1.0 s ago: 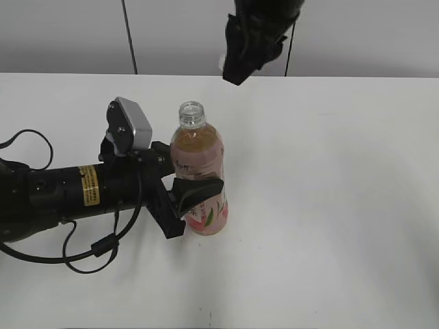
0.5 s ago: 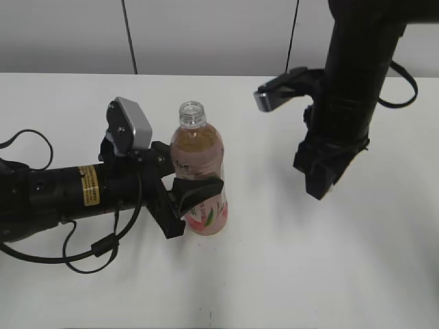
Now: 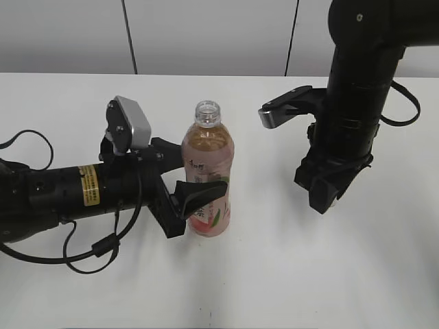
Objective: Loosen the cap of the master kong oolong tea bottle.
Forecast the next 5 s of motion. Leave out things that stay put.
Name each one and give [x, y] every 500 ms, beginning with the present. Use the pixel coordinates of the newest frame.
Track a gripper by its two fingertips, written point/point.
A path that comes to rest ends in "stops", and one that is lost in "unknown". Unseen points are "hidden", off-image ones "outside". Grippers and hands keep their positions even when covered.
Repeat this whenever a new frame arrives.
white bottle cap: [327, 198] [317, 199] [311, 219] [310, 223] stops
robot's left gripper: [209, 160]/[223, 183] [209, 160]/[224, 185] [206, 167]/[219, 191] [196, 176]/[206, 200] [185, 180]/[194, 207] [154, 174]/[168, 193] [114, 120]/[133, 139] outside/[10, 124] outside outside outside
robot's right gripper: [319, 206]/[331, 195] [310, 201]/[322, 190] [304, 230]/[317, 221] [299, 238]/[325, 220] [302, 226]/[330, 208] [313, 209]/[343, 194] [324, 194]/[358, 180] [341, 183]/[379, 168] [382, 188]/[423, 170] outside outside

